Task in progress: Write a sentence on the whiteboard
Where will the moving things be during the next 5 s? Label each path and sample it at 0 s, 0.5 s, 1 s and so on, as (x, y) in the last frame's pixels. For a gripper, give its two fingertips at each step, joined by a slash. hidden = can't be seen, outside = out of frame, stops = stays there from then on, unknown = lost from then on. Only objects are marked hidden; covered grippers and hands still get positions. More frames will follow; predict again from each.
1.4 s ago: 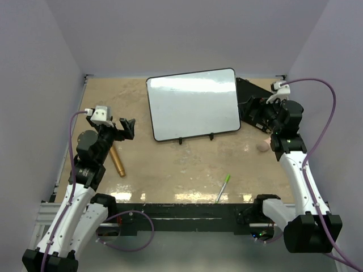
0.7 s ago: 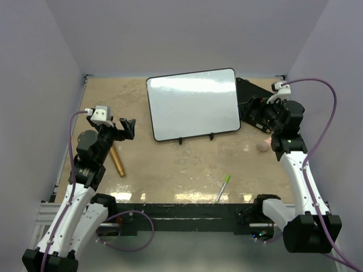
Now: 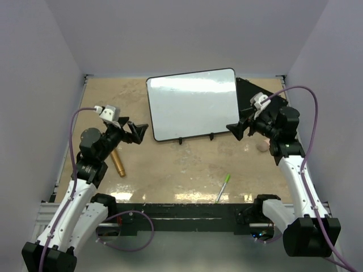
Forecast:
white marker pen: (222, 189) (222, 189) (222, 189) (222, 189) (221, 188) (217, 183) (203, 169) (205, 150) (209, 139) (210, 134) (211, 133)
green marker cap: (227, 178) hidden hidden hidden hidden hidden hidden (210, 129) (208, 125) (207, 120) (205, 121)
robot's left gripper: (130, 118)/(147, 124) (190, 157)/(202, 168) (217, 171)/(230, 178) (225, 174)/(232, 179) (225, 177)/(228, 180) (223, 174)/(224, 174) (201, 158)/(202, 158) (206, 137)/(207, 137) (210, 124)/(210, 124) (206, 120)/(206, 120) (200, 123)/(210, 121)
robot's right gripper: (227, 125)/(242, 111) (229, 133)/(242, 119) (235, 127)/(252, 115) (236, 126)/(253, 114) (236, 125)/(253, 114) (236, 125)/(253, 113) (232, 128)/(247, 116) (215, 141)/(222, 128) (207, 141)/(213, 131) (205, 140)/(208, 137) (207, 138)/(208, 138)

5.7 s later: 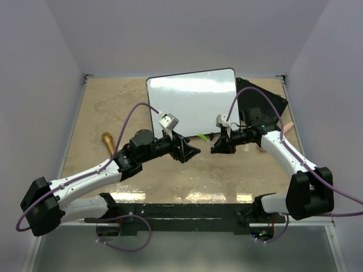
white marker pen: (212, 144) (211, 149) (210, 148) (209, 148) (208, 147) (198, 144) (190, 140) (199, 140) (202, 138) (203, 137) (205, 137)
green marker cap: (202, 137) (201, 142) (200, 142) hidden hidden hidden (175, 142) hidden hidden hidden (192, 139)
robot's left gripper: (189, 141)/(200, 150) (197, 143)/(207, 152) (203, 143)/(209, 148) (205, 144)/(208, 147) (205, 144)/(207, 146) (190, 146)/(191, 148) (177, 138)/(178, 140) (193, 142)/(194, 144) (194, 135)/(195, 137) (192, 130)/(195, 139) (166, 118)/(180, 139)
robot's right gripper: (211, 151)/(211, 149) (210, 155)/(210, 154) (209, 156)/(209, 155) (209, 156)/(209, 155) (209, 157)/(208, 153) (212, 151)/(210, 131) (212, 145)/(210, 123) (206, 143)/(203, 125) (206, 142)/(204, 131) (206, 139)/(205, 138) (210, 138)/(210, 136)

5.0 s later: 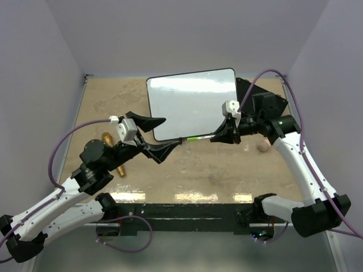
white marker pen: (205, 137) (208, 144) (211, 146) (211, 147) (207, 149) (210, 145) (210, 145) (210, 144) (212, 143) (219, 139) (221, 134)
green marker cap: (192, 139) (196, 148) (199, 151) hidden hidden hidden hidden hidden hidden hidden hidden
robot's left gripper: (167, 119)/(180, 140) (190, 136)/(197, 157) (202, 144)/(204, 156) (202, 150)/(203, 152) (199, 156)/(200, 157) (202, 154)/(202, 155) (203, 151)/(204, 153) (204, 151)/(204, 153) (198, 153)/(198, 155) (184, 159)/(185, 161) (181, 162)/(182, 164)
robot's right gripper: (211, 139)/(211, 137) (213, 146)/(213, 144) (213, 149)/(212, 147) (214, 157)/(211, 139) (210, 154)/(206, 138) (208, 152)/(205, 141) (207, 150)/(205, 144) (207, 147)/(206, 146) (210, 146)/(209, 144) (220, 140)/(220, 138) (222, 135)/(222, 133)

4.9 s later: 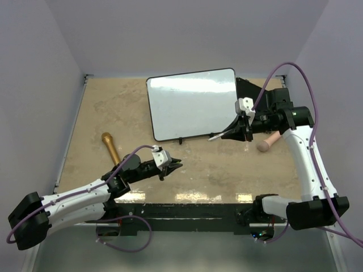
black-framed whiteboard: (193, 104) (193, 104) (193, 104) (193, 104) (193, 104) (193, 104) (193, 104) (194, 104) (193, 103) (191, 101) (189, 98)
robot's left gripper: (181, 162)/(182, 164) (182, 166)/(183, 168) (176, 158)/(179, 161) (165, 145)/(178, 149) (142, 112)/(156, 113) (146, 103)/(155, 103) (154, 101)/(158, 102) (157, 102)/(157, 102) (158, 100)/(158, 100) (155, 92)/(156, 92) (156, 85)/(156, 85)
robot's right gripper: (222, 135)/(222, 133) (219, 134)/(219, 132) (217, 137)/(217, 136) (217, 138)/(217, 136) (217, 138)/(217, 136) (218, 138)/(218, 136) (217, 138)/(217, 137) (217, 139)/(217, 137) (217, 140)/(217, 138) (218, 142)/(218, 141) (222, 132)/(222, 130)

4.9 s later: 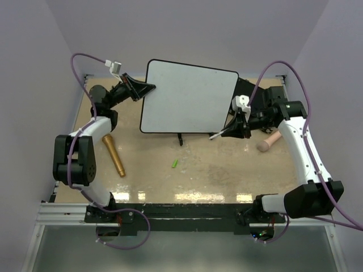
black-framed whiteboard: (188, 98) (198, 97) (202, 110) (205, 130) (206, 144) (207, 147) (207, 148) stops
white marker pen: (222, 132) (223, 128) (224, 127) (217, 133) (209, 143) (206, 148) (207, 150) stops
robot's left gripper: (155, 85)/(155, 85) (170, 82)/(171, 82) (179, 91)/(179, 91) (171, 126)/(171, 126) (171, 141)/(171, 141) (173, 147)/(174, 147) stops
robot's right gripper: (222, 134)/(222, 132) (223, 129)/(223, 127) (225, 126)/(225, 124) (221, 131)/(221, 129) (205, 142)/(205, 140) (205, 150)/(205, 148) (207, 152)/(206, 150) (206, 154)/(206, 151) (208, 152)/(207, 150) stops

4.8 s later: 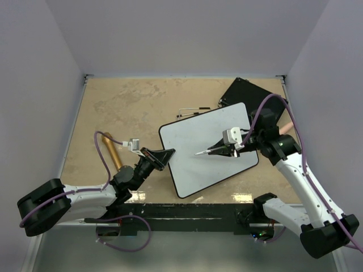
white marker pen: (209, 151) (209, 151) (209, 151) (209, 152) (209, 152) (210, 152) (210, 153) (211, 153) (214, 153) (218, 151) (219, 150)
robot's right gripper: (208, 152)/(208, 149) (208, 152)/(208, 150) (208, 152)/(208, 150) (209, 153)/(208, 150) (209, 152)/(209, 150) (210, 153)/(209, 151) (210, 154)/(209, 151) (210, 154)/(210, 152) (213, 154)/(213, 151) (219, 151)/(219, 149) (220, 150)/(220, 148)

